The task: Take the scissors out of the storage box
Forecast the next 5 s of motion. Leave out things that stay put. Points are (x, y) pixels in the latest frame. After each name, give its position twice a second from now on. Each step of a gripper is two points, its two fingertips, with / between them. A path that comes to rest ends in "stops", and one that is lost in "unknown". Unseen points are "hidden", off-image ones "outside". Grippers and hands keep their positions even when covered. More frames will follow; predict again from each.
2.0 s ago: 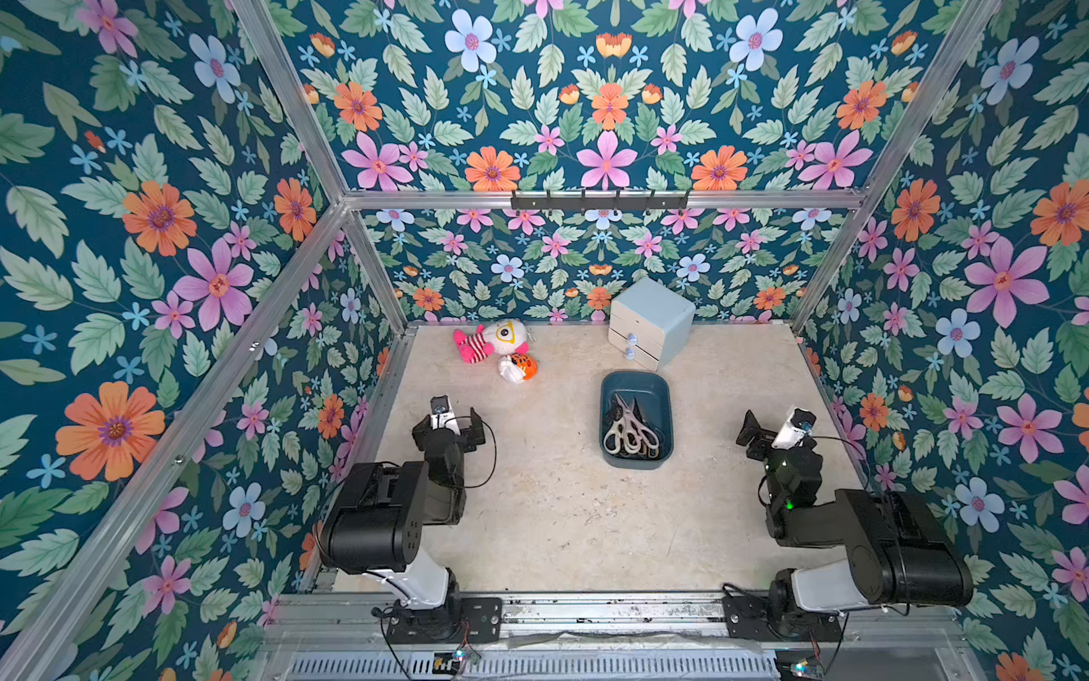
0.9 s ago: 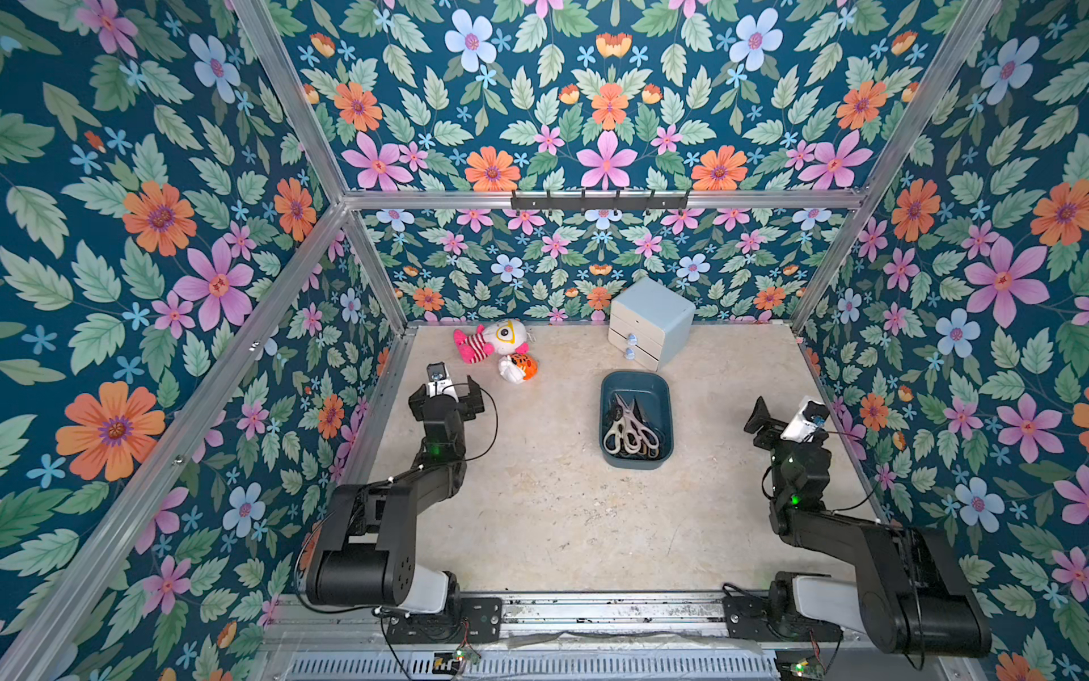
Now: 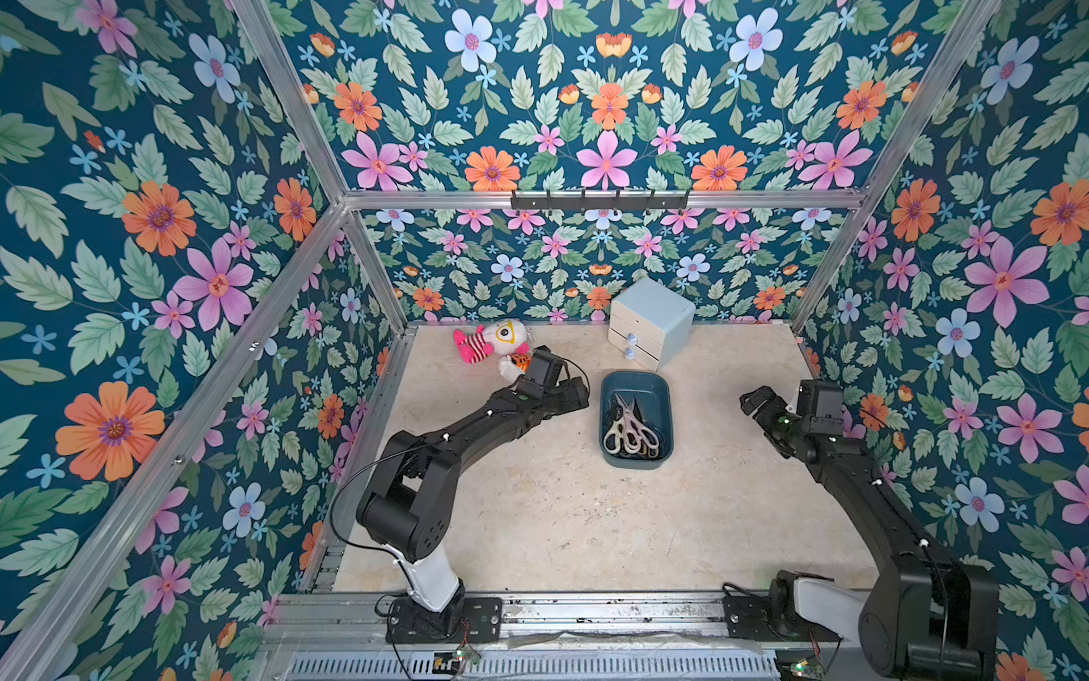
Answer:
teal storage box: (636, 419) (636, 419) (636, 419) (621, 425) (579, 433) (555, 434) stops
pink scissors: (636, 427) (636, 427) (636, 427) (624, 433) (584, 441) (563, 439) (563, 439) (563, 439) (563, 439) (566, 435) (602, 419)
cream-handled scissors: (621, 431) (621, 431) (621, 431) (606, 437) (563, 446) (541, 449) stops
yellow and black scissors: (643, 432) (643, 432) (643, 432) (628, 438) (587, 446) (565, 448) stops
large all-black scissors: (640, 427) (640, 427) (640, 427) (626, 432) (586, 439) (565, 443) (565, 443) hidden hidden hidden (565, 443)
robot's left gripper: (556, 401)/(588, 392) (592, 409)/(613, 405) (600, 413)/(607, 412) (590, 414)/(593, 414) (537, 432)/(540, 432) (514, 436)/(524, 432) (474, 440)/(490, 429) (465, 450)/(480, 436) stops
robot's right gripper: (741, 397)/(766, 427) (742, 416)/(763, 437) (744, 418)/(767, 438) (727, 413)/(750, 431) (670, 407)/(692, 418) (593, 417)/(609, 419) (553, 435)/(565, 433) (552, 447)/(564, 444) (555, 456)/(564, 453) (556, 447)/(559, 446) (567, 429)/(570, 429)

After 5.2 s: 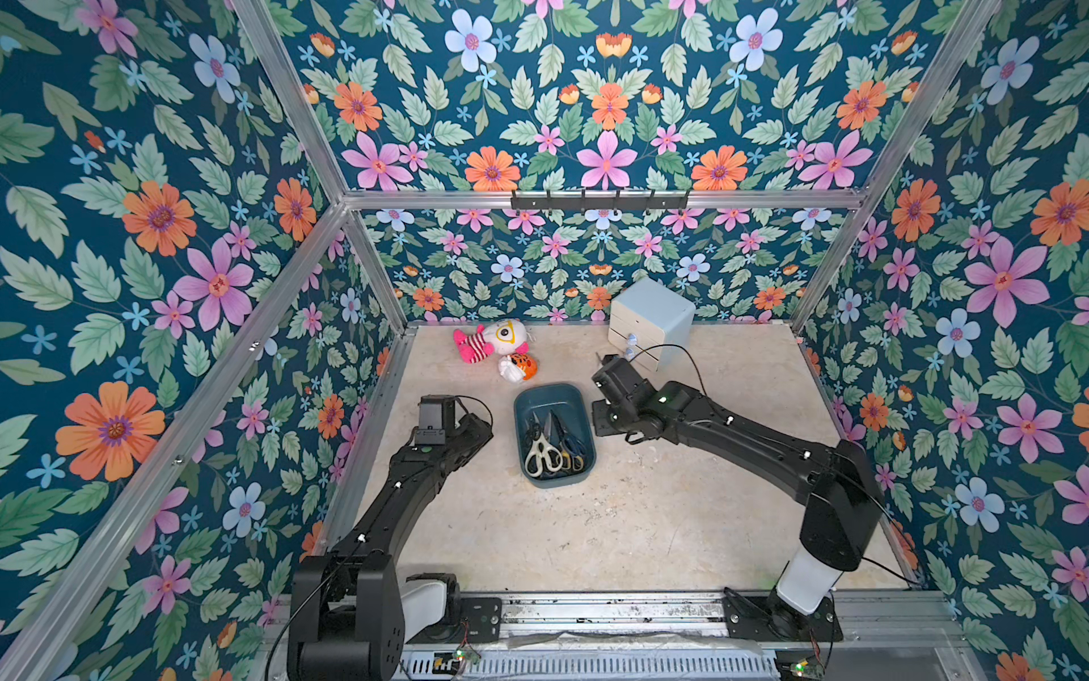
pink scissors: (616, 412) (720, 405) (729, 398) stops
robot's left gripper: (476, 440)/(490, 426) (504, 423)/(520, 411) (505, 421)/(522, 410) (497, 424)/(515, 412) (495, 422)/(514, 410) (490, 428)/(509, 416) (492, 449)/(511, 436) (497, 458)/(516, 446) (491, 462)/(511, 451) stops
robot's right gripper: (601, 417)/(604, 417) (718, 419)/(721, 420) (717, 411)/(720, 411) (712, 413)/(714, 413) (705, 412)/(720, 411) (680, 391)/(696, 392) (585, 421)/(600, 423) (556, 449)/(568, 450) stops

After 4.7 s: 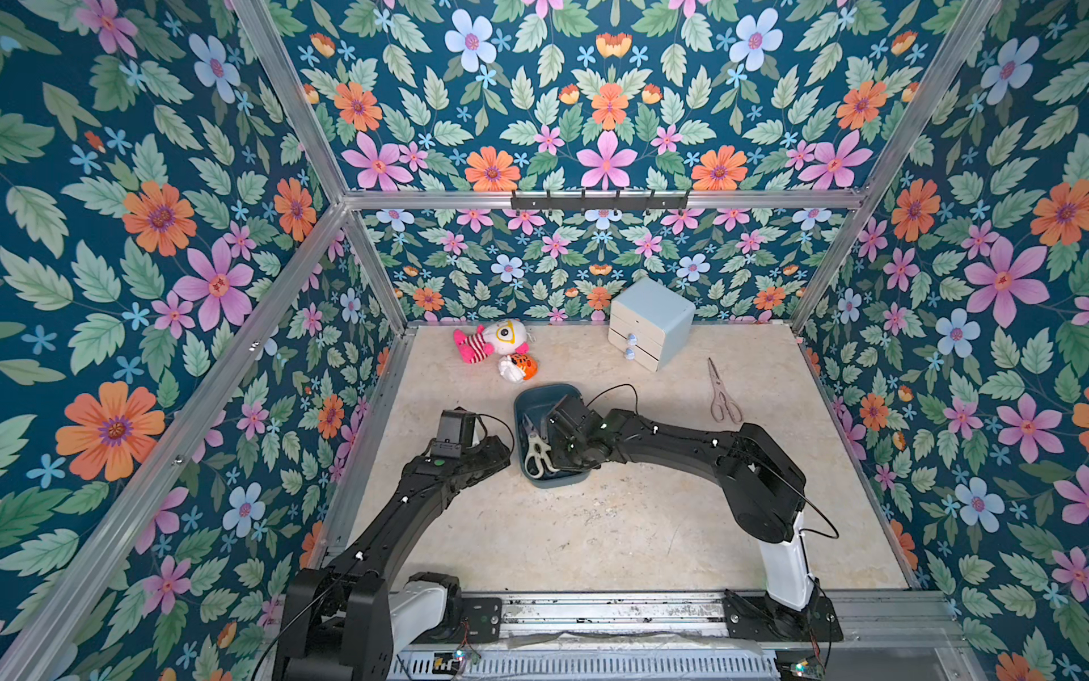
cream-handled scissors: (538, 449) (545, 432) (595, 409) (676, 398) stops
robot's right gripper: (559, 459)/(562, 460) (567, 449)/(569, 449) (613, 429)/(615, 429) (699, 422)/(701, 423) (703, 425)/(705, 425) (700, 425)/(703, 425) (695, 411)/(709, 411) (625, 421)/(638, 423) (564, 435)/(576, 436) (557, 437)/(570, 437) (558, 444)/(565, 443)

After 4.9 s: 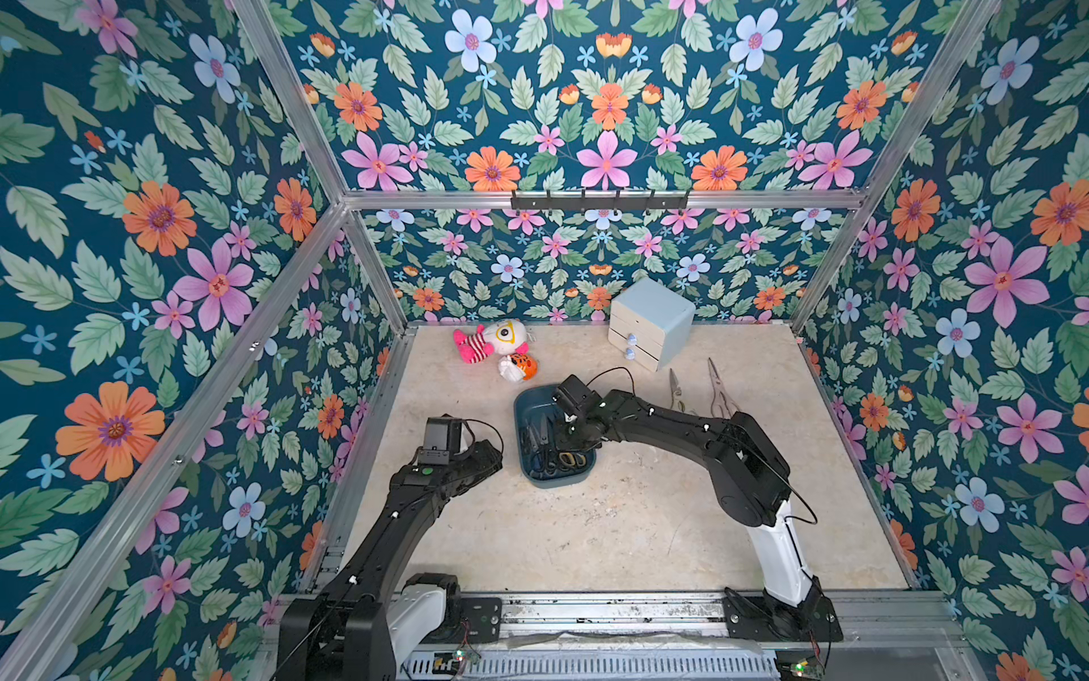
navy-handled scissors: (555, 441) (555, 439) (556, 405) (608, 386) (636, 399) (642, 407) stops
robot's right gripper: (557, 443)/(566, 443) (559, 444)/(562, 444) (547, 422)/(550, 422) (601, 396)/(604, 396) (633, 412)/(635, 412) (634, 423)/(637, 423) (626, 413)/(636, 414) (584, 421)/(598, 421) (560, 447)/(573, 447) (556, 454)/(567, 453) (555, 458)/(565, 457)

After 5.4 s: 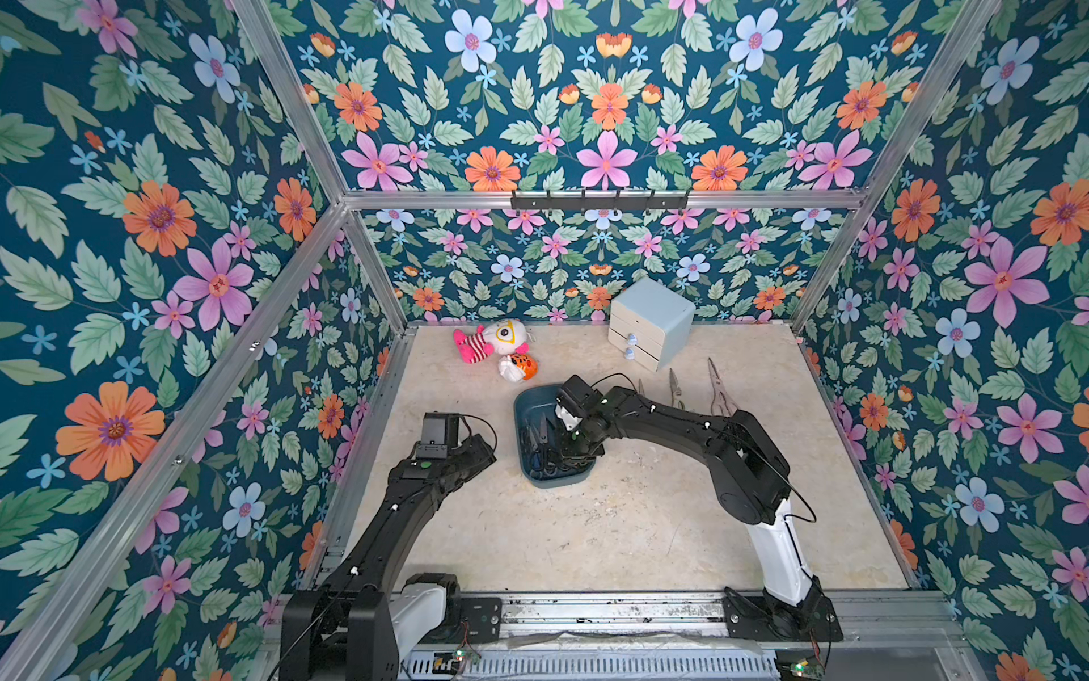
yellow and black scissors: (565, 444) (573, 416) (582, 387) (605, 391) (609, 403) (611, 407) (611, 407) hidden (611, 407) stops
robot's right gripper: (556, 460)/(566, 460) (555, 451)/(558, 451) (561, 405)/(564, 406) (597, 399)/(600, 400) (599, 415)/(602, 415) (596, 418)/(604, 419) (589, 400)/(599, 401) (550, 436)/(562, 435) (540, 449)/(553, 447) stops

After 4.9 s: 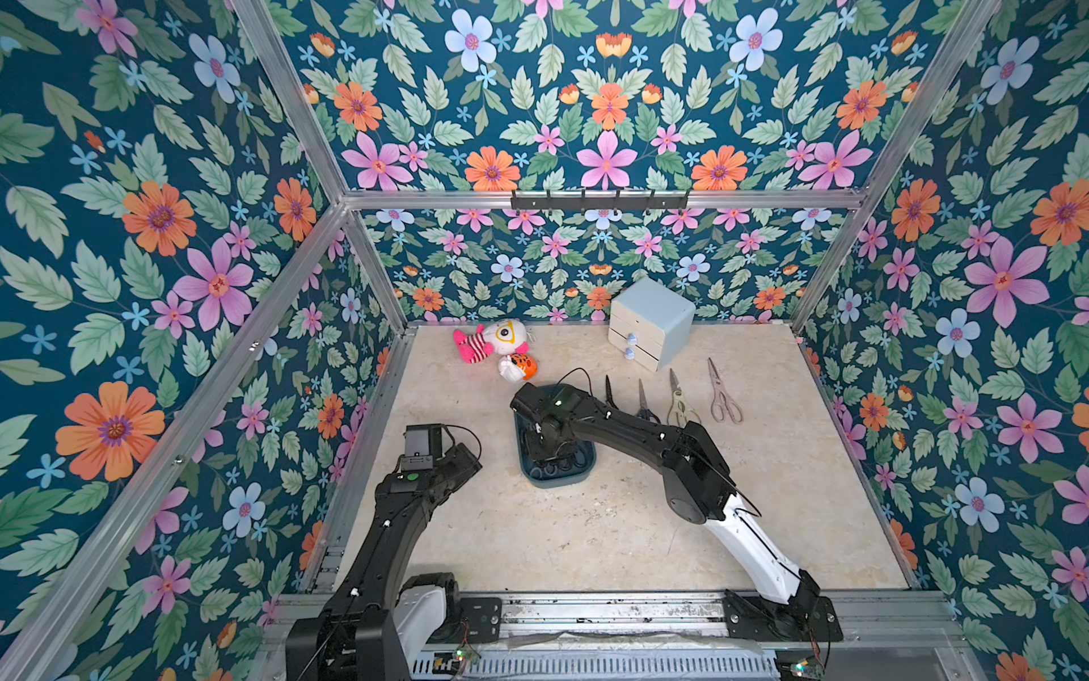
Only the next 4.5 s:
black-handled scissors: (544, 444) (544, 439) (560, 410) (647, 418) (712, 453) (701, 467) (696, 475) (696, 475) (696, 475) hidden
robot's left gripper: (452, 479)/(475, 459) (450, 479)/(473, 458) (450, 464)/(473, 445) (469, 439)/(492, 422) (493, 424)/(516, 410) (489, 432)/(512, 417) (488, 431)/(512, 416) (486, 432)/(510, 417) (475, 443)/(500, 427) (462, 453)/(487, 437)
robot's right gripper: (541, 457)/(553, 454) (544, 451)/(549, 450) (554, 422)/(561, 422) (650, 433)/(658, 433) (711, 472)/(719, 472) (696, 485)/(703, 486) (693, 496)/(701, 497) (686, 471)/(700, 473) (618, 428)/(631, 429) (553, 436)/(566, 435)

